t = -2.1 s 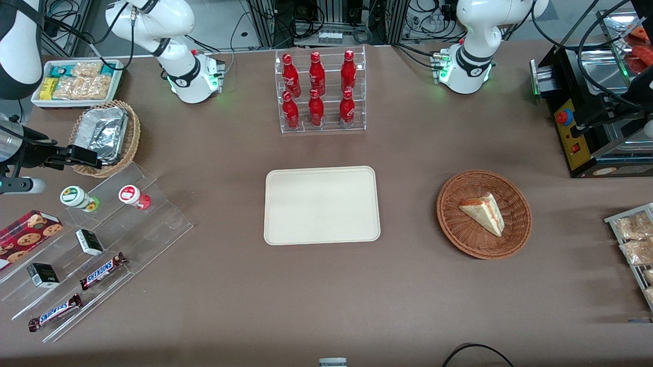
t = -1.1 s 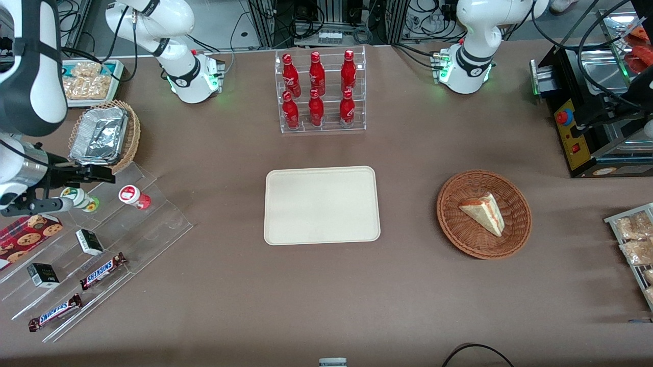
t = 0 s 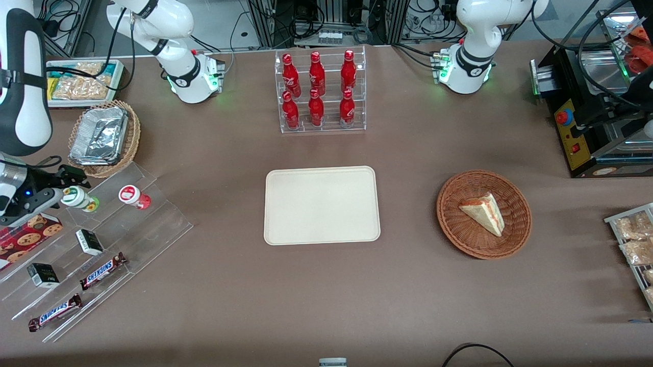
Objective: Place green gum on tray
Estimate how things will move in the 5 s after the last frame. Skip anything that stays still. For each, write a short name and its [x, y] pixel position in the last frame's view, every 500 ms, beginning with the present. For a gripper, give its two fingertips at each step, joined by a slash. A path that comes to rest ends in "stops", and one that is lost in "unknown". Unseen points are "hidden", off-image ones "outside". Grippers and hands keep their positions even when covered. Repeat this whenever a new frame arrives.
green gum bottle with white lid: [79, 199] [79, 199] [79, 199] [79, 199] [84, 201] [99, 205] [134, 205] [174, 203] hidden hidden hidden
gripper: [59, 205]/[88, 186] [56, 207]/[83, 188] [60, 206]/[87, 187] [68, 204]/[85, 192] [69, 204]/[86, 192] [84, 210]/[101, 196] [121, 209]/[139, 197] [164, 203]/[183, 193] [203, 198]/[222, 190] [230, 195]/[249, 190] [256, 195]/[274, 192]

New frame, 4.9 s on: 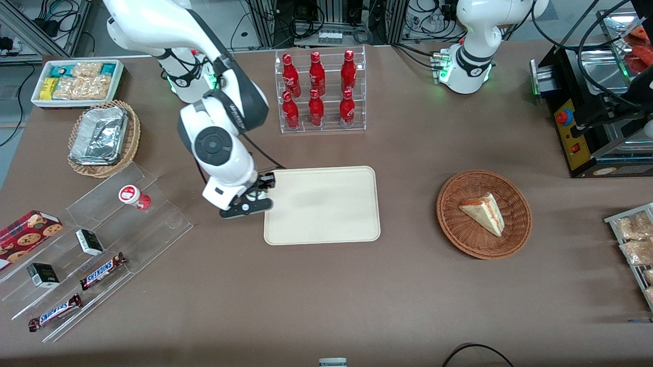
gripper: [247, 194]/[266, 190] [277, 199]/[295, 197] [301, 199]/[318, 198] [307, 199]/[324, 199] [310, 199]/[327, 199] [309, 200]/[327, 199] [308, 198]/[334, 197] [309, 199]/[335, 197] [307, 201]/[334, 198] [303, 202]/[330, 198] [288, 195]/[317, 191]

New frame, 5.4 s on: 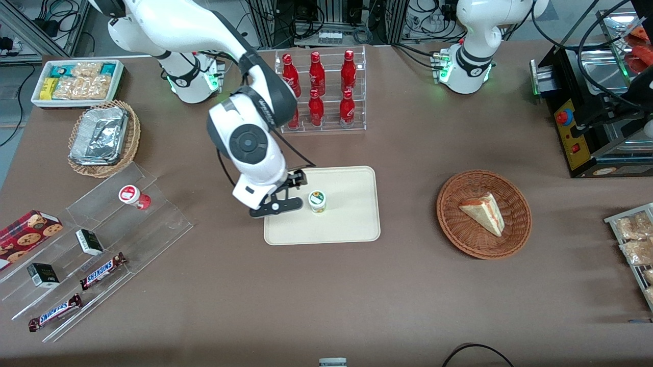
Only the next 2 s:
gripper: [267, 193]/[298, 187] [239, 195]/[270, 188] [193, 200]/[226, 193] [128, 196]/[161, 189] [95, 177]/[128, 171]

